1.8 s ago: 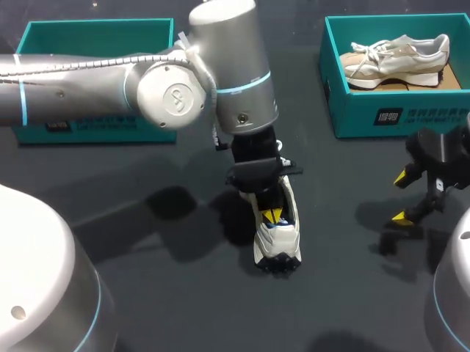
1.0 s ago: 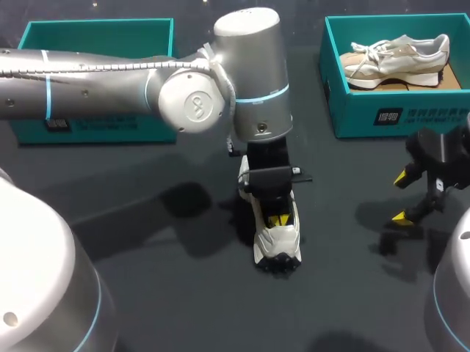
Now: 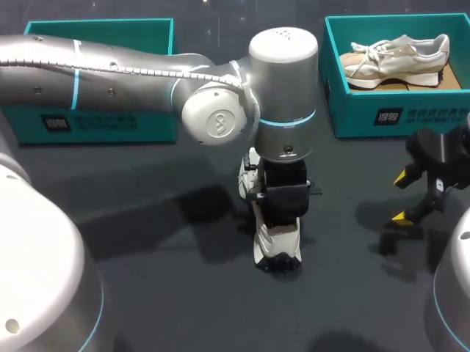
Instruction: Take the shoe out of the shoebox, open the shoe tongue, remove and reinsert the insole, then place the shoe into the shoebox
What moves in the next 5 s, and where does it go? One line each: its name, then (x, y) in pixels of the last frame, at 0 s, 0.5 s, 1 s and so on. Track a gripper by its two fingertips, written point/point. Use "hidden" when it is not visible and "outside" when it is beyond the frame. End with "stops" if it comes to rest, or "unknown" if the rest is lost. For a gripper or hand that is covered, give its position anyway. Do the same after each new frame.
robot's left gripper: (283, 233)/(283, 233) (265, 237)/(265, 237) (274, 236)/(274, 236) (266, 230)/(266, 230) (272, 239)/(272, 239) (287, 240)/(287, 240) (280, 252)/(280, 252) (282, 232)/(282, 232) (279, 217)/(279, 217) (277, 207)/(277, 207) (280, 202)/(272, 204)

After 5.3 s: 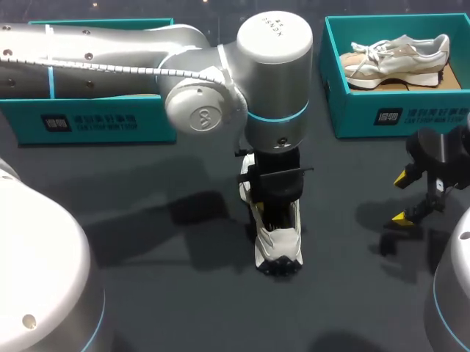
robot's left gripper: (286, 201)/(264, 206) (296, 198)/(256, 207) (297, 188)/(257, 197) (289, 178)/(255, 185) (273, 154)/(256, 158) (274, 156)/(263, 158) (276, 184)/(265, 187) (278, 186)/(267, 189) (283, 211)/(271, 213) (285, 199)/(267, 205) (292, 191)/(249, 208)

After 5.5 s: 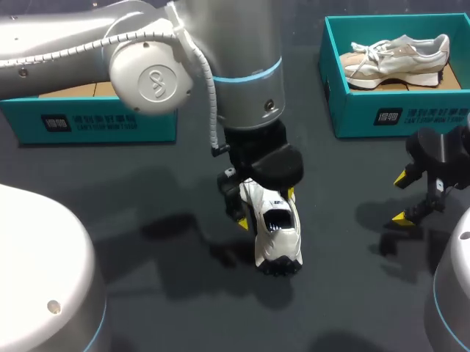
white and black sneaker: (271, 211) (271, 211) (271, 211) (271, 211) (271, 211) (271, 211) (271, 211) (271, 211) (273, 206) (273, 193) (260, 165)
robot's left gripper: (283, 200)/(246, 225) (278, 202)/(252, 234) (278, 208)/(267, 246) (277, 219)/(273, 259) (281, 228)/(283, 266) (281, 234)/(284, 268) (283, 242)/(287, 271) (282, 247)/(285, 270) (283, 253)/(286, 269) (283, 251)/(284, 259) (257, 203)/(257, 210)

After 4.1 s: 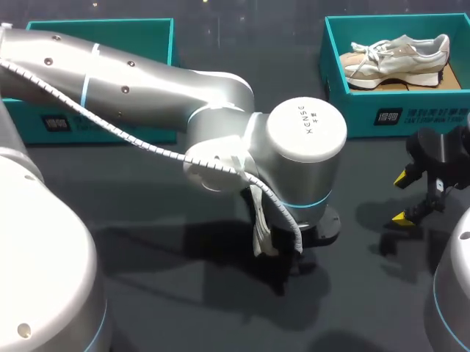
white and black sneaker: (273, 205) (273, 189) (256, 158) (236, 124) (192, 79) (165, 55) (138, 37) (98, 15) (75, 6) (68, 5) (81, 12)
robot's left gripper: (283, 256)/(285, 266) (280, 245)/(281, 253) (251, 192)/(251, 199) (237, 175)/(237, 182) (190, 116)/(190, 122) (162, 96)/(162, 102) (137, 75)/(137, 81) (90, 45)/(90, 50) (57, 28)/(56, 32) (39, 27)/(34, 31) (37, 31)/(30, 35)

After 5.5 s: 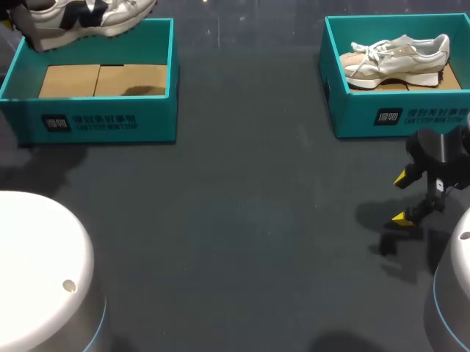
white and black sneaker: (85, 16) (82, 26) (79, 36) (78, 44) (77, 52) (81, 63) (87, 75) (93, 85) (98, 92) (101, 95) (101, 97)
robot's left gripper: (20, 25)/(11, 27) (21, 31)/(13, 32) (11, 41)/(2, 41) (1, 38)/outside (9, 52)/(1, 51) (17, 63)/(9, 62) (24, 74)/(16, 73) (31, 87)/(24, 85) (39, 95)/(31, 93) (44, 101)/(37, 100) (46, 104)/(39, 103)

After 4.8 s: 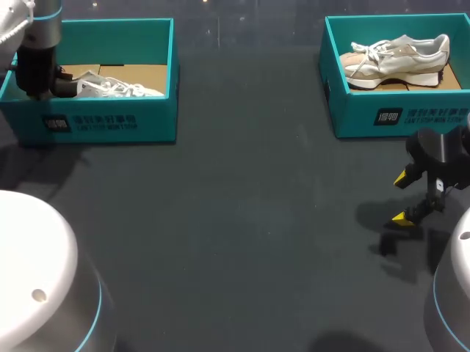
robot's left gripper: (46, 104)/(38, 103) (52, 102)/(33, 100) (56, 85)/(21, 84) (46, 67)/(6, 66) (29, 46)/outside stops
robot's right gripper: (396, 222)/(397, 190) (396, 222)/(397, 190) (396, 222)/(397, 190) (396, 222)/(397, 190) (396, 222)/(397, 190) (397, 217)/(400, 185) (402, 149)/(418, 125) (408, 119)/(429, 99) (421, 98)/(449, 82) (439, 70)/(469, 61) (436, 62)/outside

